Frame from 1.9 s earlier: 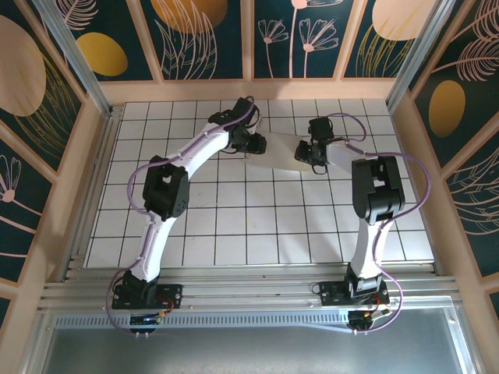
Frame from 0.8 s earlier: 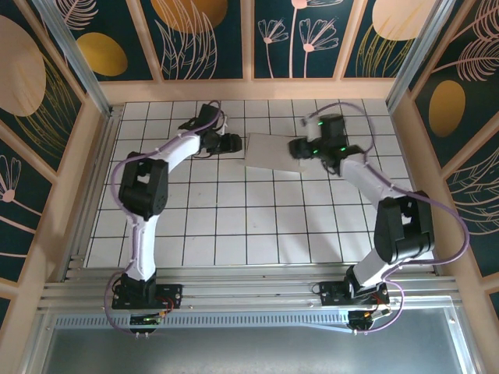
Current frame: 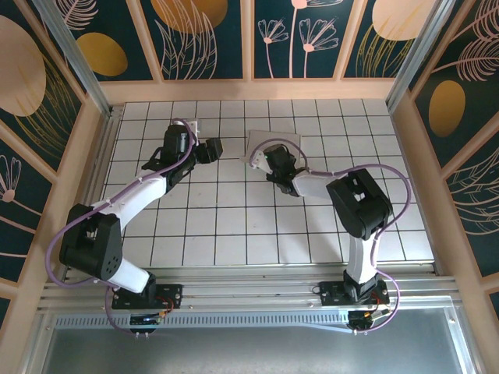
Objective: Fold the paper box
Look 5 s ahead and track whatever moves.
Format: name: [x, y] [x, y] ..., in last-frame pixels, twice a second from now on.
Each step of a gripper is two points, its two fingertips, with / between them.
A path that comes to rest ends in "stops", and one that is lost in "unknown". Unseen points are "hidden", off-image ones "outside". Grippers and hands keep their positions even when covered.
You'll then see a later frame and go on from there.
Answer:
white paper box: [274, 149] [274, 149] [275, 145] [274, 147] [274, 149] [275, 150] [276, 151] [277, 152] [276, 151] [273, 146] [268, 140]
robot's left gripper: [202, 145]/[218, 144] [202, 146]/[219, 144] [203, 146]/[219, 144] [227, 145]/[241, 141] [242, 148]/[253, 144] [243, 152]/[250, 150] [242, 153]/[252, 149] [244, 156]/[253, 150] [259, 156]/[262, 153] [255, 148]/[257, 143] [251, 145]/[252, 139]
robot's right gripper: [276, 167]/[282, 156] [278, 168]/[282, 159] [281, 157]/[281, 157] [278, 166]/[280, 162] [278, 146]/[296, 130] [295, 155]/[309, 162] [297, 157]/[298, 158] [303, 158]/[303, 159] [303, 157]/[306, 160] [262, 151]/[283, 129] [273, 161]/[278, 140]

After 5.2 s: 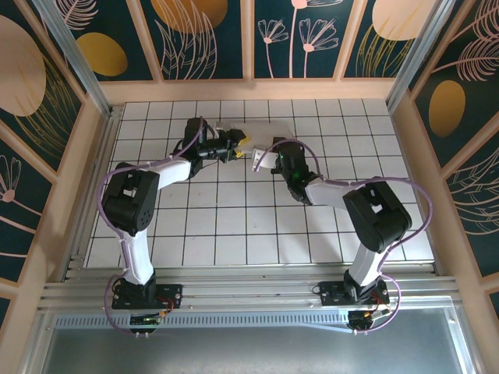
white paper box: [266, 138] [265, 153] [264, 169] [264, 175] [265, 171] [265, 170] [266, 169] [268, 168] [269, 168] [271, 167] [274, 166]
robot's left gripper: [248, 146]/[250, 139] [230, 122]/[240, 104] [181, 104]/[208, 114] [186, 124]/[212, 137] [203, 137]/[224, 148] [219, 147]/[230, 161] [227, 152]/[232, 163] [232, 146]/[237, 155] [237, 151]/[239, 156] [243, 156]/[244, 157] [243, 154]/[244, 155]
robot's right gripper: [273, 149]/[275, 140] [278, 144]/[279, 138] [273, 180]/[273, 172] [268, 186]/[268, 165] [269, 171]/[270, 164] [269, 170]/[270, 165] [271, 169]/[271, 163] [270, 169]/[271, 163] [270, 169]/[271, 163] [269, 175]/[272, 161] [271, 167]/[279, 150]

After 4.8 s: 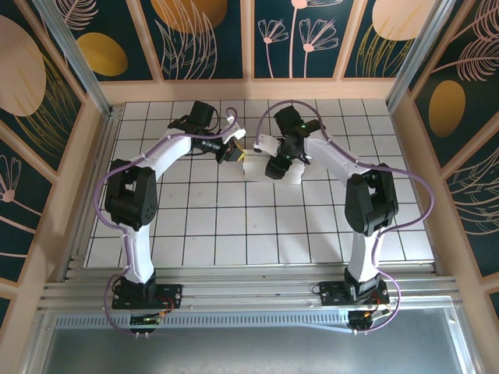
robot's left gripper: [244, 154]/[244, 155] [244, 155]/[245, 155] [245, 154]/[245, 155] [246, 153]/[246, 154] [246, 154]/[246, 155] [246, 154]/[246, 155] [245, 154]/[246, 155] [244, 148]/[249, 157] [237, 140]/[244, 145] [233, 150]/[239, 153] [238, 152]/[241, 154]
robot's right gripper: [269, 173]/[275, 156] [272, 155]/[283, 138] [318, 140]/[333, 139] [309, 153]/[318, 151] [308, 152]/[313, 151] [307, 154]/[308, 153] [306, 153]/[306, 153] [305, 155]/[305, 155] stops

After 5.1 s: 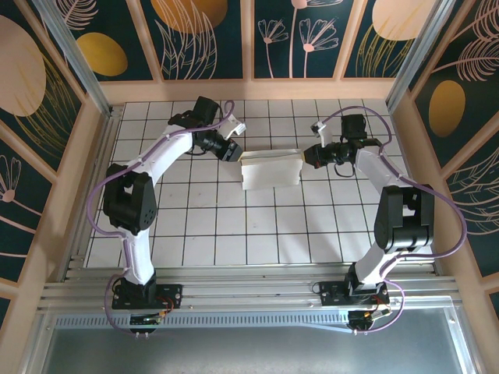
robot's left gripper: [237, 153]/[241, 156] [235, 154]/[239, 157] [234, 152]/[238, 155] [238, 152]/[238, 152] [241, 147]/[241, 147] [239, 149]/[239, 149] [240, 148]/[240, 148] [239, 153]/[239, 153] [240, 161]/[240, 161] [240, 168]/[240, 168] [240, 167]/[240, 167]
robot's right gripper: [302, 157]/[302, 156] [302, 157]/[302, 157] [301, 157]/[301, 157] [301, 157]/[301, 157] [301, 156]/[301, 156] [299, 156]/[299, 156] [299, 157]/[299, 157] [299, 158]/[299, 158] [300, 165]/[300, 165] [301, 169]/[301, 169] [301, 169]/[301, 169]

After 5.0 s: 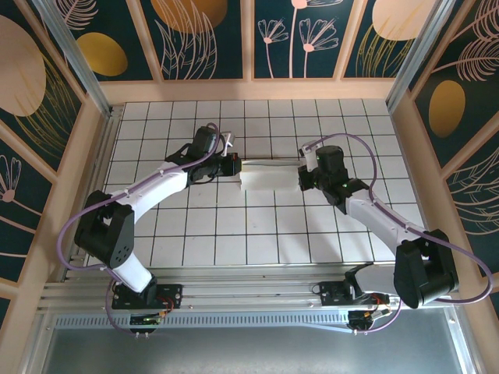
robot's left gripper: [240, 167]/[240, 167] [240, 167]/[240, 167] [239, 171]/[244, 171] [233, 176]/[242, 176] [227, 164]/[237, 163] [225, 165]/[233, 158] [226, 173]/[233, 166] [230, 174]/[237, 165] [227, 179]/[238, 165] [230, 179]/[238, 165] [233, 175]/[238, 166]

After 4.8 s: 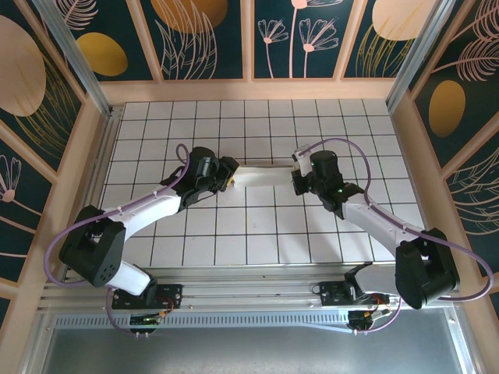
white paper box: [264, 175] [264, 175] [269, 179] [269, 179] [269, 179] [269, 179] [270, 179] [272, 178] [274, 174] [273, 164] [272, 161]
robot's left gripper: [232, 176]/[237, 166] [234, 173]/[238, 166] [235, 178]/[239, 171] [233, 178]/[238, 171] [233, 156]/[233, 156] [233, 167]/[242, 166] [242, 172]/[250, 171] [242, 172]/[251, 171] [251, 172]/[255, 169] [250, 170]/[252, 165] [250, 168]/[251, 163]
robot's right gripper: [295, 172]/[295, 172] [292, 175]/[299, 172] [285, 178]/[302, 170] [291, 171]/[306, 169] [295, 171]/[310, 171] [290, 183]/[300, 189] [294, 187]/[297, 189] [299, 186]/[300, 187] [300, 183]/[301, 184] [285, 167]/[303, 159] [279, 192]/[283, 169]

